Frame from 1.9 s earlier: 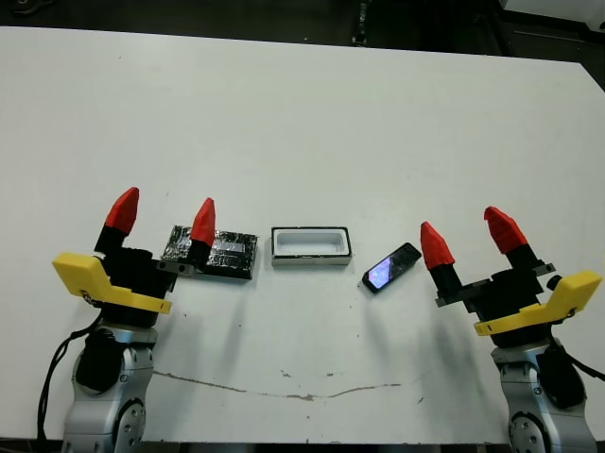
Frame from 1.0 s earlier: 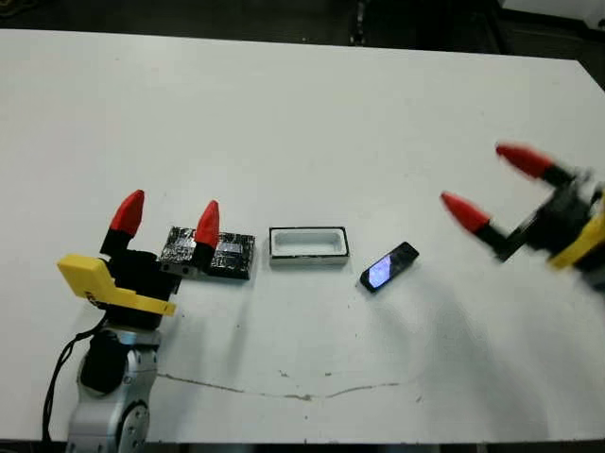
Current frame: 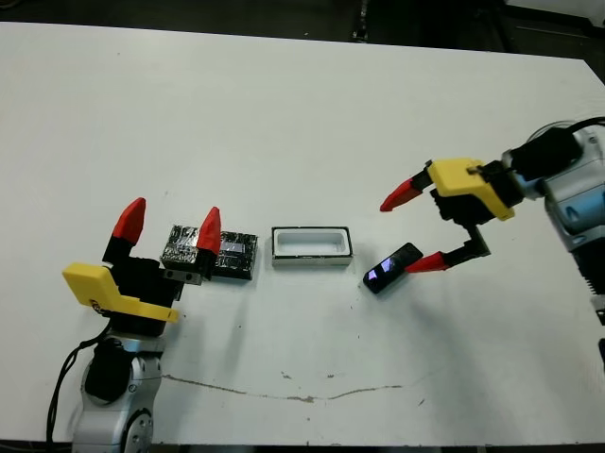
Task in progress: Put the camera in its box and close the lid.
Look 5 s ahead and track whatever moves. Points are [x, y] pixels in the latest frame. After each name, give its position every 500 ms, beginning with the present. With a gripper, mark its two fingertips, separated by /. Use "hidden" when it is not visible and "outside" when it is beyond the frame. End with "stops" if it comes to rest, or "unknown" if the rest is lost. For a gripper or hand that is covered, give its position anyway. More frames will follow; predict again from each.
small black camera: [392, 267] [392, 267] [392, 266] [389, 263] [392, 247] [407, 186] [321, 217] [296, 229] [304, 226] [313, 226] [319, 231]
right gripper: [405, 270]/[380, 210] [402, 284]/[380, 227] [398, 292]/[380, 242] [388, 277]/[381, 246] [390, 260]/[387, 236] [402, 199]/[408, 173] [317, 231]/[321, 208] [292, 242]/[296, 218] [299, 239]/[303, 216] [308, 240]/[312, 216] [314, 243]/[317, 221]

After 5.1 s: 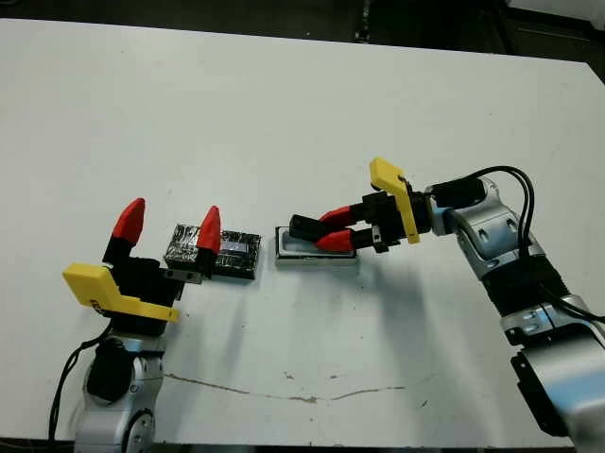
small black camera: [320, 232] [311, 232] [295, 230] [301, 231] [307, 232] [313, 233] [314, 236] [313, 242] stops
left gripper: [142, 198]/[215, 207] [143, 198]/[216, 207] [145, 199]/[217, 207] [145, 199]/[217, 207] [145, 199]/[217, 207] [144, 199]/[217, 208] [144, 199]/[216, 208] [143, 199]/[216, 208] [144, 199]/[216, 208] [145, 199]/[218, 208] [161, 180]/[211, 210]
right gripper: [315, 244]/[318, 222] [306, 245]/[310, 223] [290, 243]/[293, 221] [296, 244]/[299, 222] [302, 245]/[305, 223] [308, 246]/[311, 224] [312, 251]/[314, 226] [318, 262]/[316, 230] [331, 273]/[326, 220] [355, 227]/[358, 170] [388, 232]/[392, 192]

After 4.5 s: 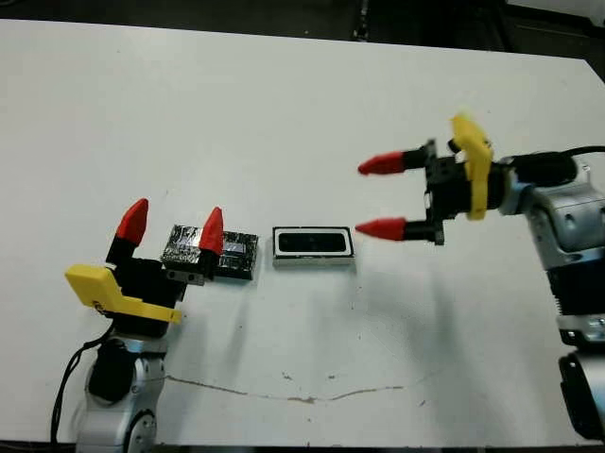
black taped box lid: [210, 252] [210, 252] [210, 252] [210, 252] [210, 252] [210, 252] [210, 252] [211, 251] [214, 246] [218, 239] [228, 227]
left gripper: [145, 199]/[218, 208] [161, 180]/[211, 210] [178, 160]/[203, 212] [195, 141]/[196, 214] [229, 181]/[219, 248] [236, 211]/[222, 272] [230, 220]/[211, 279] [222, 224]/[205, 280] [209, 225]/[201, 270] [202, 222]/[203, 261] [209, 215]/[214, 251]
right gripper: [355, 227]/[358, 170] [388, 232]/[392, 192] [420, 237]/[426, 215] [453, 242]/[459, 237] [456, 240]/[462, 236] stops

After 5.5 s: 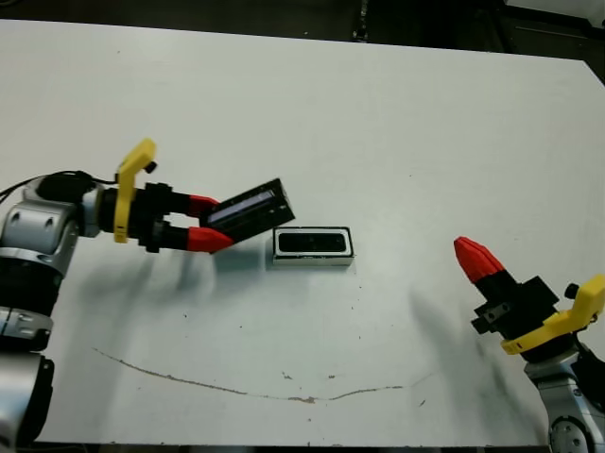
black taped box lid: [246, 215] [268, 232] [275, 237] [294, 238] [310, 240] [318, 241] [323, 241] [324, 243] [321, 245] [319, 245] [316, 245]
left gripper: [226, 208]/[234, 242] [249, 220]/[254, 257] [255, 226]/[261, 263] [274, 224]/[279, 262] [291, 224]/[295, 263] [302, 226]/[305, 265] [309, 226]/[313, 266] [317, 223]/[323, 269] [325, 220]/[336, 272] [279, 215]/[296, 265] [233, 210]/[256, 259]

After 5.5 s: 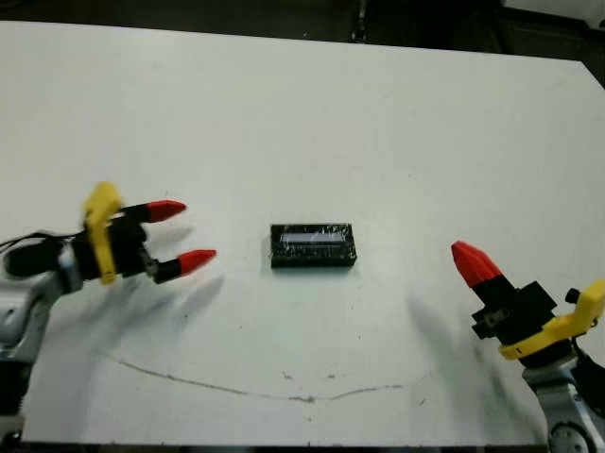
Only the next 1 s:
left gripper: [186, 206]/[216, 252] [171, 203]/[199, 225] [159, 200]/[184, 204]
right gripper: [453, 245]/[458, 241] [459, 238]/[465, 234] [463, 232]/[470, 229]

